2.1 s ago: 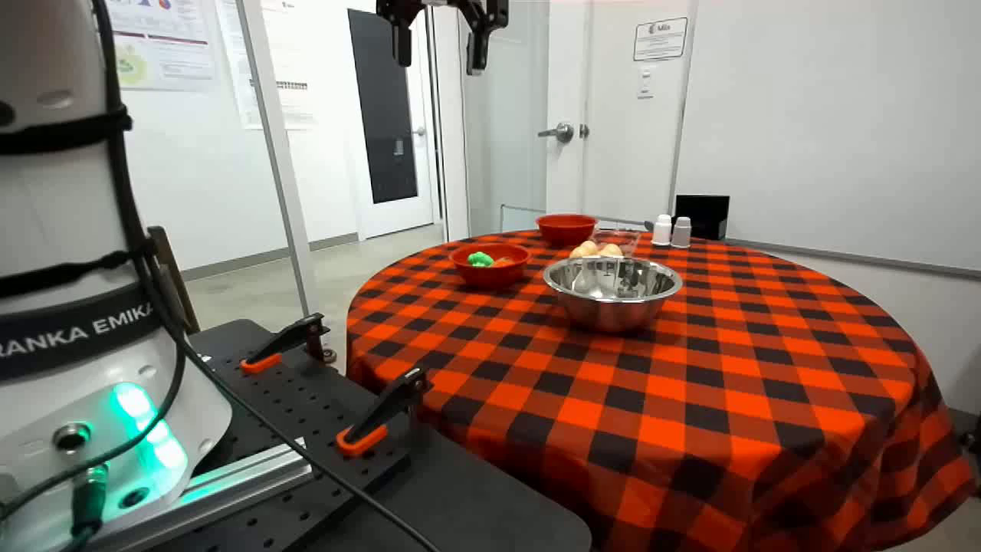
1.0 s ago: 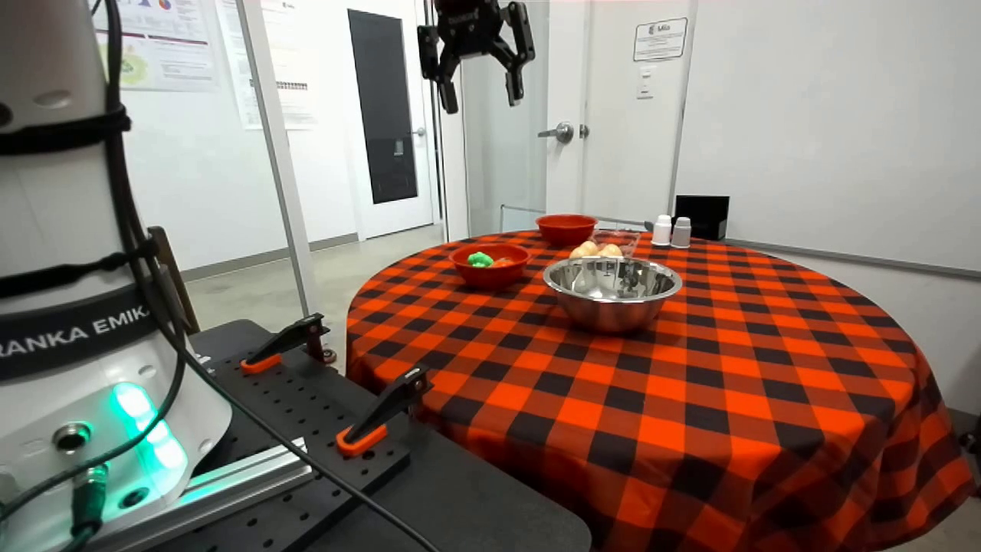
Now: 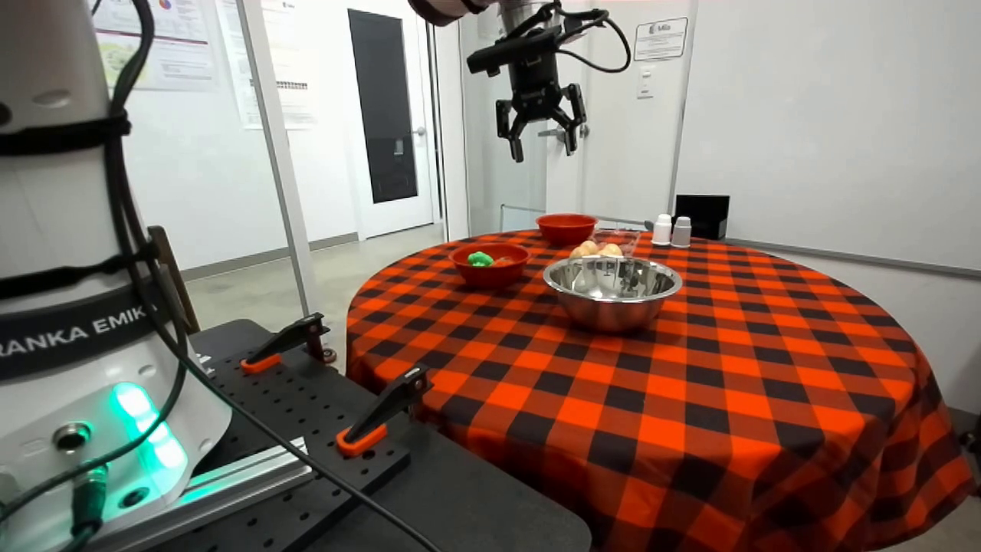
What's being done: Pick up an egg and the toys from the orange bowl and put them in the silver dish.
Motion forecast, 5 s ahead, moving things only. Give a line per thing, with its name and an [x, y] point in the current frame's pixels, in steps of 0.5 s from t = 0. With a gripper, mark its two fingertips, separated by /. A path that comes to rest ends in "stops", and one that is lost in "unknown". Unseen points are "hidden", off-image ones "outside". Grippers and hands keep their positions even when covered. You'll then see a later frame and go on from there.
gripper: [570, 156]/[523, 163] [585, 175]/[540, 181] [603, 199]/[559, 204] [615, 221]/[572, 224] [631, 238]/[586, 241] [637, 241]/[592, 244] [637, 246]/[591, 247] [638, 246]/[590, 248] [637, 246]/[590, 250] [631, 250]/[586, 254] [632, 257]/[589, 261]

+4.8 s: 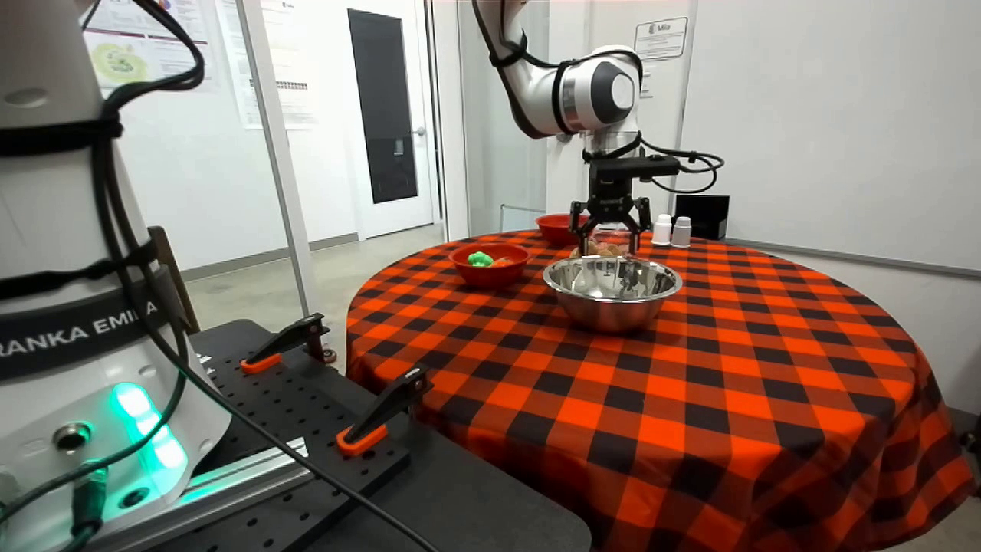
brown egg: [605, 259] [605, 259] [605, 259] [604, 259] [602, 258] [606, 245] [609, 233] [612, 220] [624, 202] [635, 205] [601, 239]
gripper: [631, 255]/[587, 259] [629, 262]/[593, 265] [627, 264]/[588, 267] [619, 267]/[582, 269] [613, 267]/[592, 268] [615, 264]/[595, 265] [622, 245]/[601, 246] [627, 224]/[605, 225] [639, 206]/[613, 207] [656, 206]/[625, 207] [615, 246]/[586, 246]

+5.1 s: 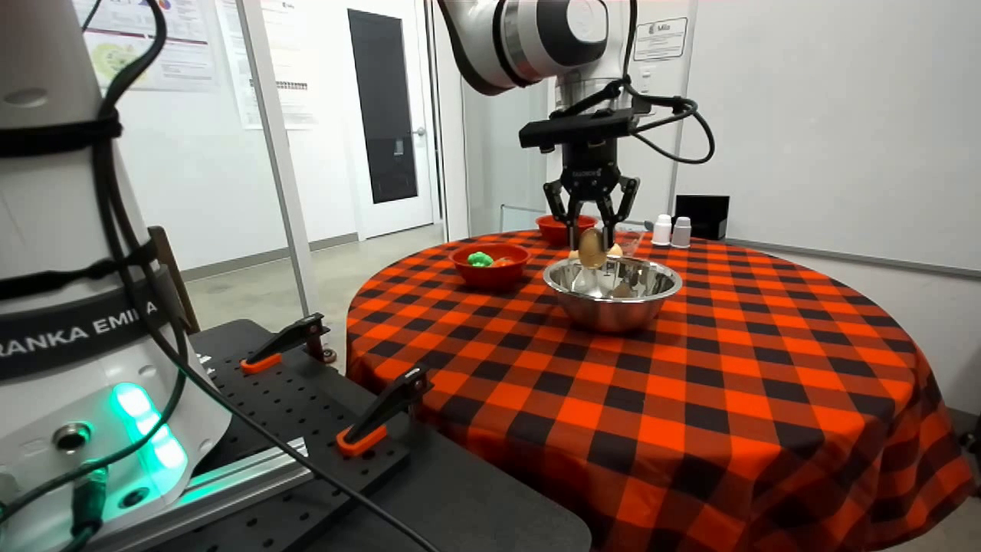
brown egg: [592, 248] [578, 268] [573, 285] hidden hidden hidden hidden hidden hidden hidden hidden
gripper: [607, 251]/[579, 251] [591, 271]/[564, 269] [588, 286]/[562, 286] [608, 284]/[567, 285] [636, 257]/[583, 257] [616, 198]/[563, 197] [562, 180]/[515, 180] [526, 194]/[487, 194] [508, 216]/[478, 216] [502, 229]/[476, 228] [504, 246]/[485, 243]

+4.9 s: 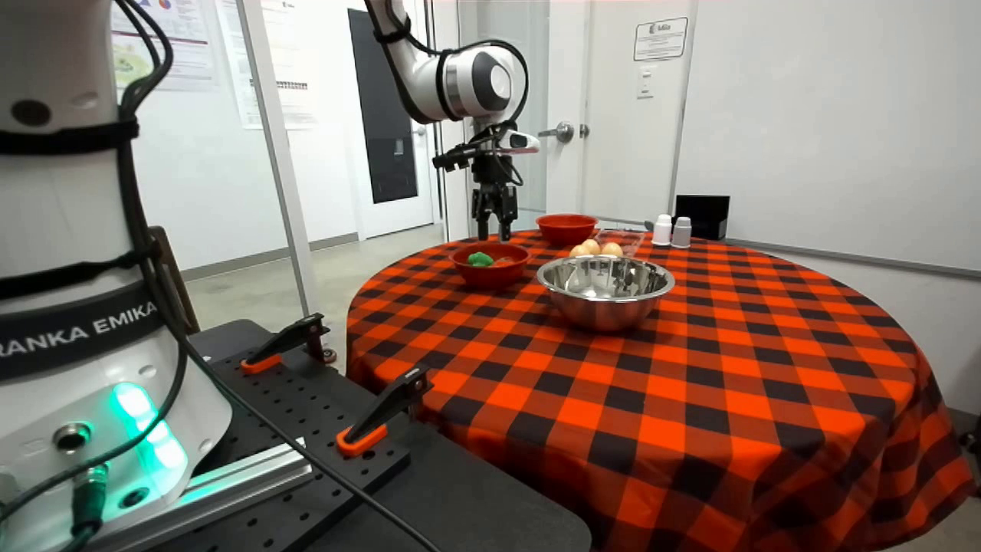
green toy broccoli: [481, 262] [481, 262] [479, 263] [474, 262] [471, 260] [477, 259] [487, 250] [507, 215] [555, 189] [585, 194] [594, 201]
gripper: [505, 244]/[485, 241] [501, 258]/[486, 255] [491, 264]/[481, 261] [484, 267]/[476, 263] [479, 268]/[474, 263] [486, 267]/[483, 263] [499, 255]/[496, 252] [518, 219]/[512, 215] [569, 192]/[561, 190] [612, 197]/[602, 194] [609, 197]/[600, 194]

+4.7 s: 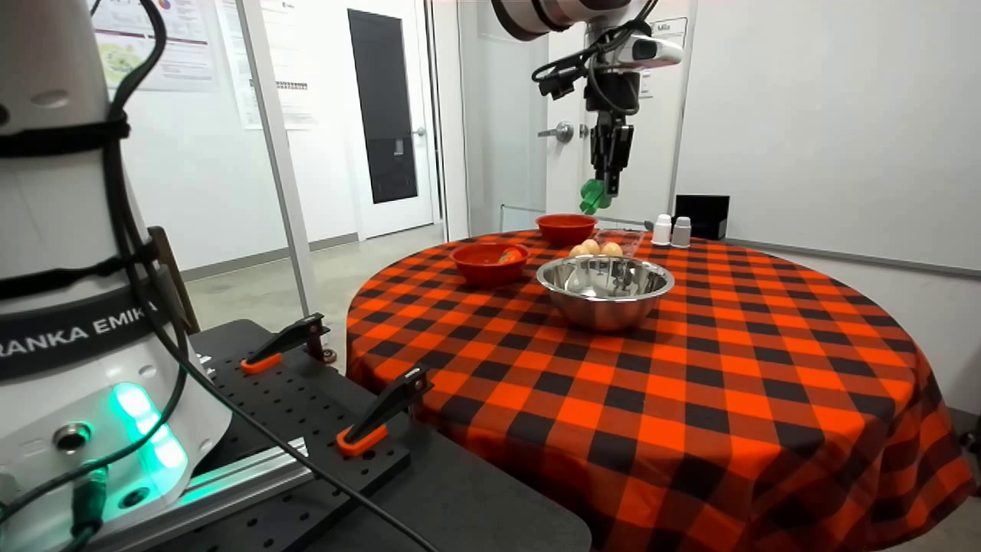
green toy broccoli: [595, 196] [593, 203] [592, 210] [591, 218] [598, 238] [599, 259] [596, 280] [593, 295] stops
gripper: [612, 199]/[603, 195] [607, 198]/[597, 195] [601, 210]/[592, 206] [610, 218]/[599, 214] [615, 239]/[604, 233] [617, 259]/[605, 253] [610, 279]/[598, 273] [611, 276]/[589, 267] [625, 302]/[596, 288] [609, 205]/[574, 199] [579, 145]/[541, 143]

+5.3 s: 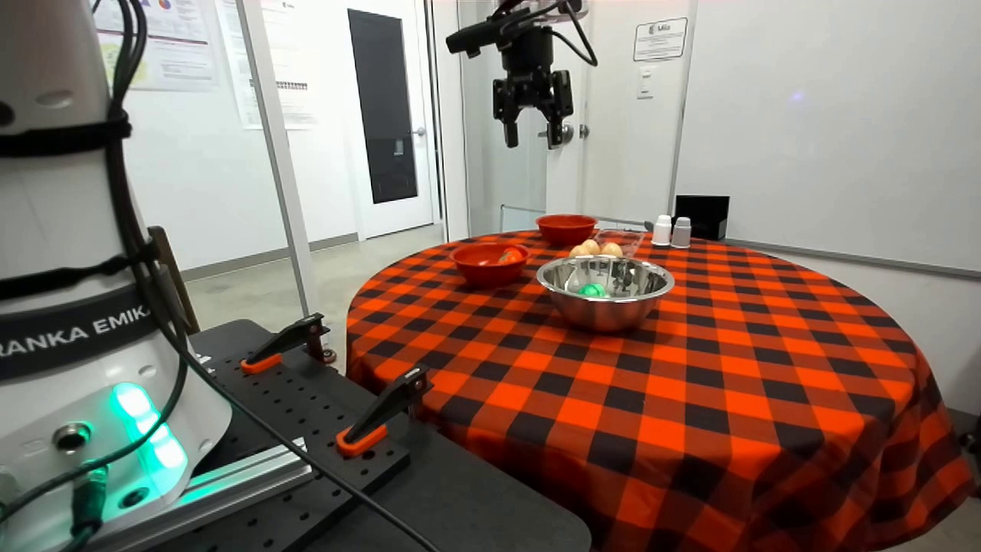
red-orange toy food: [509, 259] [509, 259] [509, 259] [509, 259] [509, 259] [509, 259] [508, 260] [507, 262] [516, 228] [576, 210] [625, 241]
gripper: [555, 149]/[516, 148] [527, 169]/[494, 167] [516, 199]/[495, 197] [511, 224]/[494, 223] [513, 245]/[497, 242] [519, 255]/[504, 252] [518, 264]/[503, 260] [512, 265]/[501, 261] [517, 233]/[504, 230] [576, 203]/[560, 202] [639, 245]/[619, 243]

